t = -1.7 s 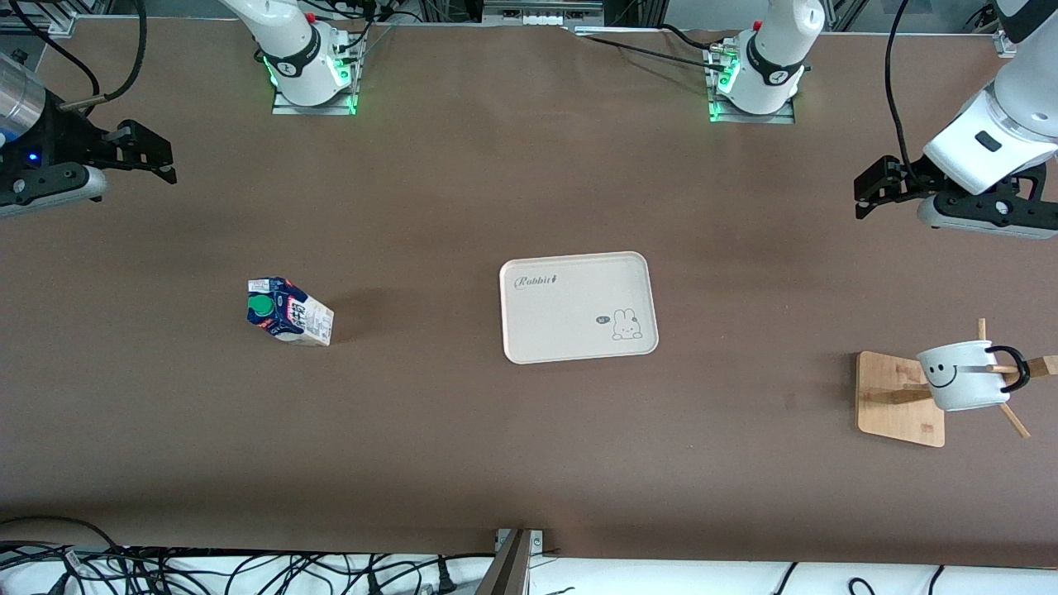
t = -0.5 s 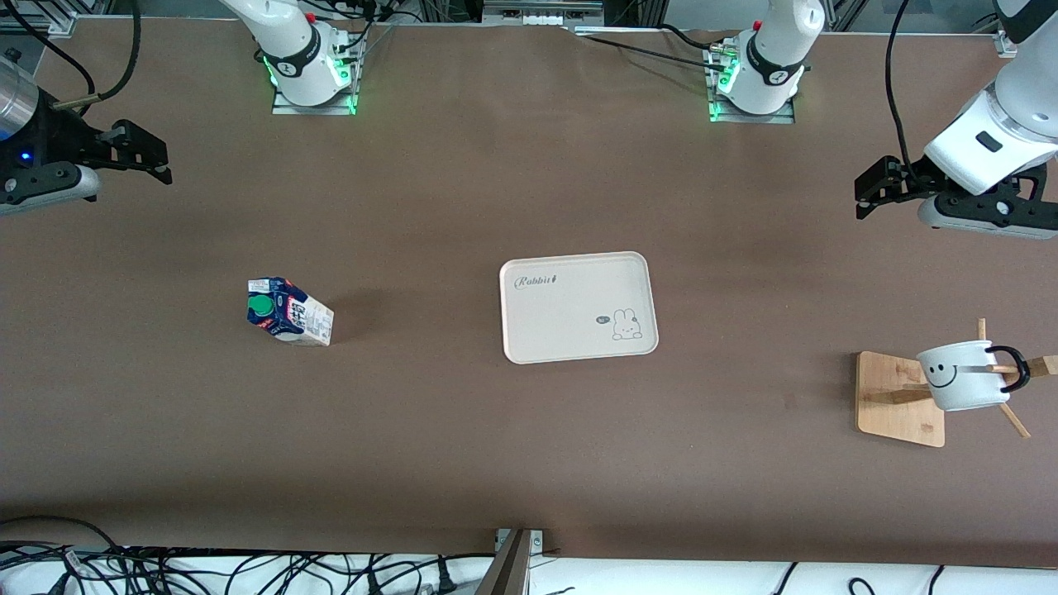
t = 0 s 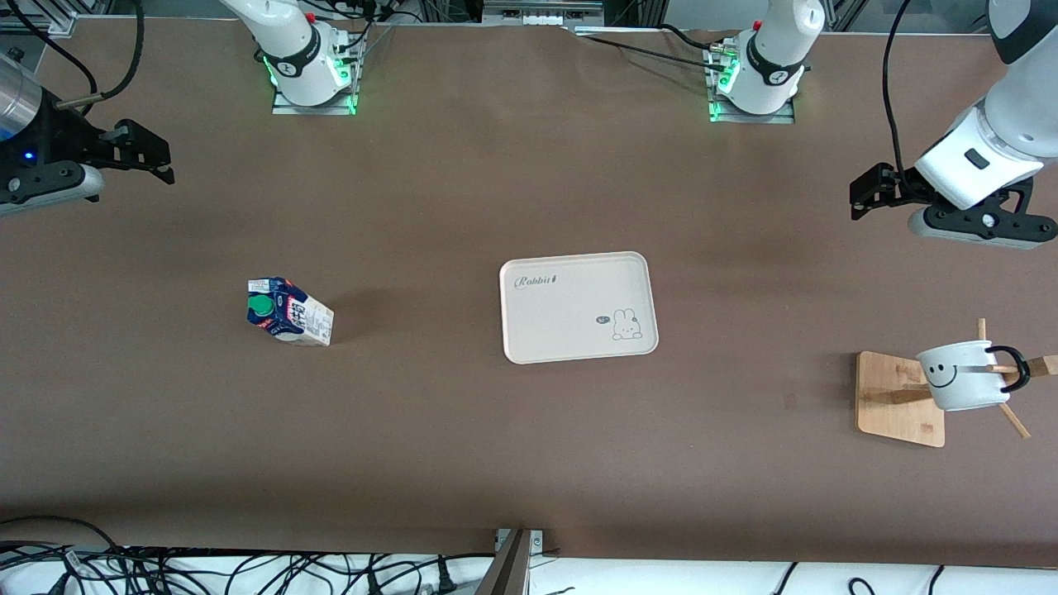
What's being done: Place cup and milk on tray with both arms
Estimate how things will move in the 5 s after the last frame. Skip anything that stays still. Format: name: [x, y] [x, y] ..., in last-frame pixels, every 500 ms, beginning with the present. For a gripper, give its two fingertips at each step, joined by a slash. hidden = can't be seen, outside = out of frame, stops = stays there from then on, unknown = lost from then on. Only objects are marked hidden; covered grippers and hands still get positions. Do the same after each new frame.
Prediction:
blue and white milk carton: [289, 311] [289, 311] [289, 311] [289, 311] [289, 311] [290, 311] [342, 306] [402, 300] [518, 274] [527, 286] [526, 285]
white smiley mug: [969, 375] [969, 375] [969, 375] [969, 375] [969, 375] [969, 375] [970, 378] [971, 380] [972, 379] [949, 360] [900, 320]
robot's left gripper: [856, 214]/[922, 223] [858, 238]/[923, 246] [857, 245]/[922, 253] [908, 305]/[971, 304] [910, 321]/[955, 306] [921, 348]/[960, 332] [932, 363]/[958, 349] [939, 362]/[948, 357] [938, 359]/[941, 358] [915, 339]/[918, 337] [858, 280]/[862, 279]
robot's right gripper: [99, 195]/[168, 179] [137, 216]/[200, 201] [204, 278]/[258, 274] [234, 297]/[283, 297] [243, 300]/[291, 301] [253, 300]/[290, 301] [269, 302]/[290, 303] [385, 272]/[406, 275] [507, 245]/[529, 245] [517, 262]/[538, 263] [512, 267]/[534, 267]

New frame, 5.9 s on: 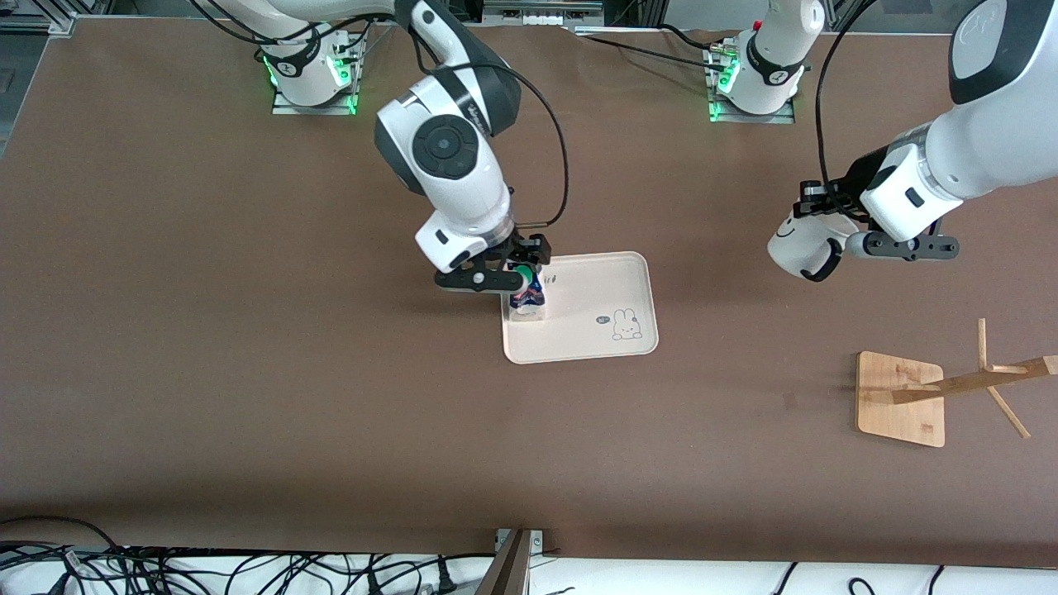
white smiley mug: [808, 245] [748, 259] [711, 268] hidden hidden hidden [615, 274] stops
robot's left gripper: [796, 212]/[800, 212] [714, 224]/[718, 223] [670, 268]/[674, 267] [592, 268]/[595, 267] [591, 273]/[600, 270] [602, 285]/[641, 269] [725, 269]/[784, 265] [845, 265]/[911, 269] [885, 237]/[952, 241] [874, 228]/[940, 232] [874, 231]/[939, 235]
robot's right gripper: [479, 266]/[530, 269] [329, 260]/[388, 266] [190, 211]/[253, 214] [149, 162]/[212, 162] [112, 179]/[176, 176] [111, 189]/[177, 185] [102, 196]/[169, 192] stops

